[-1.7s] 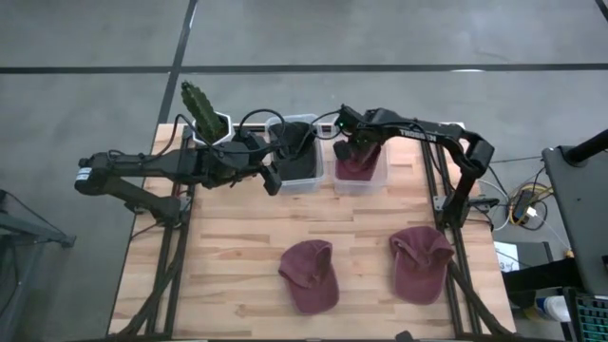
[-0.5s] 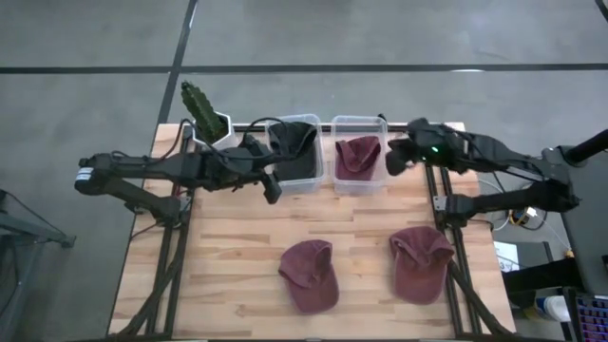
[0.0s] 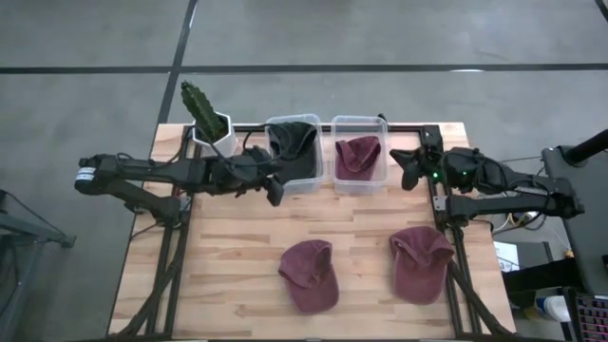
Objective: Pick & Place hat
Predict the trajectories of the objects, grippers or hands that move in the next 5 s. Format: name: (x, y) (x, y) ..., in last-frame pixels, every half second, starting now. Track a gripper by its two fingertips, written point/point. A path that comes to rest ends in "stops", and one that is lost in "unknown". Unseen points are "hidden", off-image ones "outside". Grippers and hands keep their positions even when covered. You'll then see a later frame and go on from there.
robot's left gripper: (284, 167)/(291, 176) (287, 182)/(293, 191) (295, 211)/(301, 221) (279, 257)/(290, 264) (277, 275)/(289, 280) stops
robot's right gripper: (389, 152)/(390, 152) (383, 160)/(384, 159) (383, 163)/(383, 162) stops

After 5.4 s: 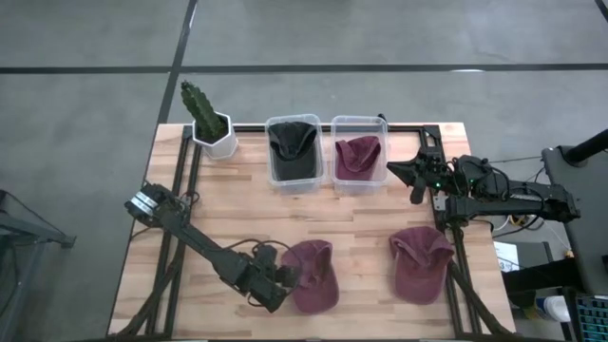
maroon cap: (309, 276) (309, 276) (313, 276) (320, 268) (328, 265) (331, 252) (344, 191) (345, 145) (344, 130) (348, 127) (351, 125)
robot's left gripper: (281, 275)/(292, 276) (283, 273)/(294, 273) (295, 277)/(305, 277) (303, 263)/(309, 263) (311, 258)/(312, 258) (313, 245)/(314, 245) (320, 191)/(320, 191) (320, 145)/(321, 145) (320, 130)/(320, 130) (321, 119)/(321, 119) (325, 120)/(326, 120)
robot's right gripper: (386, 165)/(387, 165) (386, 165)/(387, 164) (386, 165)/(387, 164) (386, 166)/(386, 165) (386, 168)/(386, 167) (386, 166)/(386, 165) (385, 171)/(385, 171) (397, 161)/(397, 158) (387, 158)/(389, 147) (379, 133)/(388, 124) (378, 127)/(388, 119)

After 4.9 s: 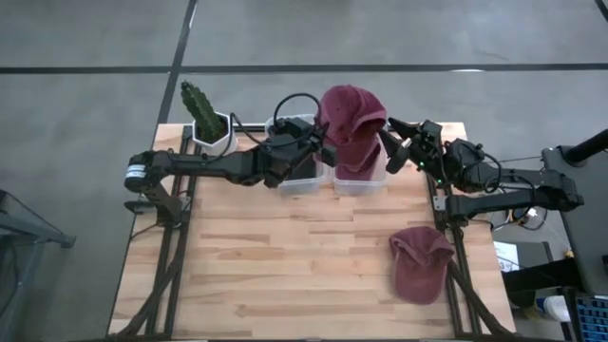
maroon cap: (351, 124) (351, 125) (351, 126) (354, 127) (357, 129) (355, 131) (359, 130) (362, 131) (365, 127) (367, 130) (365, 136)
robot's left gripper: (325, 120)/(326, 120) (327, 121)/(327, 122) (325, 121)/(326, 121) (332, 124)/(332, 124) (336, 125)/(336, 126) (338, 128)/(338, 128) (339, 130)/(342, 132) (342, 136)/(345, 139) (337, 137)/(340, 141) (319, 130)/(323, 134) (304, 134)/(307, 138)
robot's right gripper: (378, 128)/(387, 120) (376, 121)/(386, 115) (368, 125)/(377, 118) (370, 122)/(378, 115) (369, 118)/(378, 114) (365, 119)/(369, 118) (372, 116)/(372, 116) (377, 113)/(378, 113) (381, 112)/(381, 112) (388, 113)/(388, 113) (380, 121)/(380, 122)

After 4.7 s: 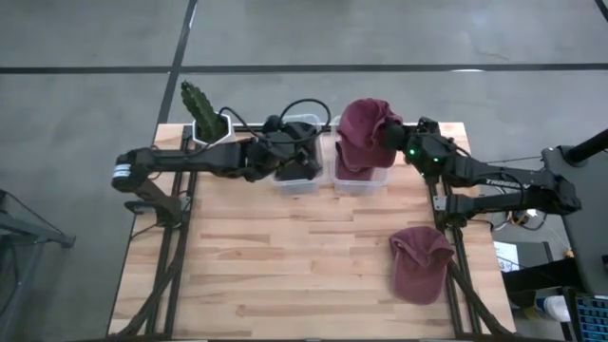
maroon cap: (368, 133) (363, 138) (359, 142) (359, 144) (359, 147) (359, 148) (358, 149) (358, 150) (358, 152) stops
robot's left gripper: (311, 132)/(315, 136) (300, 137)/(304, 141) stops
robot's right gripper: (386, 117)/(387, 117) (379, 122)/(380, 122) (373, 127)/(373, 127) (370, 129)/(371, 129) (369, 132)/(370, 132) (367, 134)/(368, 134) (364, 135)/(369, 135) (365, 138)/(371, 137) (365, 148)/(375, 145) (372, 148)/(384, 144) (367, 150)/(377, 145)

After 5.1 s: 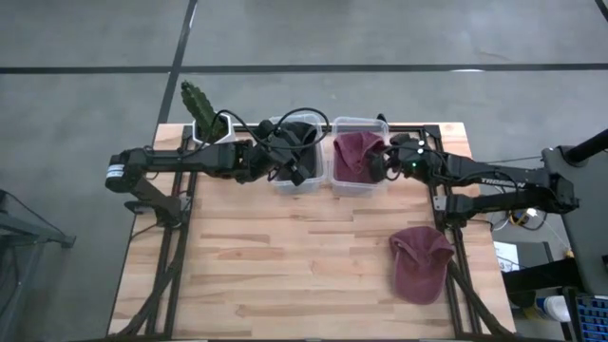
maroon cap: (420, 263) (420, 263) (420, 263) (420, 263) (420, 263) (420, 263) (420, 263) (418, 263) (410, 263) (404, 261) (398, 260)
robot's left gripper: (299, 140)/(303, 144) (303, 146)/(306, 150) (307, 155)/(310, 159) (307, 157)/(310, 161) (305, 161)/(308, 165) stops
robot's right gripper: (367, 152)/(377, 147) (377, 178)/(384, 172) (389, 221)/(394, 214) (411, 246)/(420, 242) (431, 262)/(443, 259) (438, 265)/(453, 263) (437, 266)/(452, 264) (439, 269)/(454, 268) (421, 272)/(435, 271) (413, 266)/(426, 265) (415, 263)/(417, 263)

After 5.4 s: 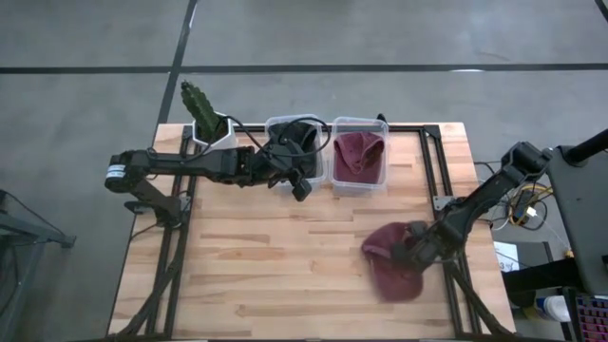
maroon cap: (394, 259) (384, 251) (376, 234) (375, 202) (381, 166) (378, 142) (363, 135) (359, 139) (359, 143) stops
robot's left gripper: (309, 161)/(312, 165) (310, 166)/(312, 170) (306, 174)/(308, 178) (300, 177)/(302, 181) (300, 179)/(301, 183) (296, 177)/(298, 182) stops
robot's right gripper: (411, 261)/(411, 261) (400, 252)/(400, 252) (388, 233)/(388, 233) (383, 206)/(383, 206) (394, 172)/(394, 172) (390, 148)/(390, 148) (377, 128)/(377, 128) (373, 143)/(373, 143) (375, 144)/(376, 144) (374, 148)/(380, 147) (380, 129)/(384, 127)

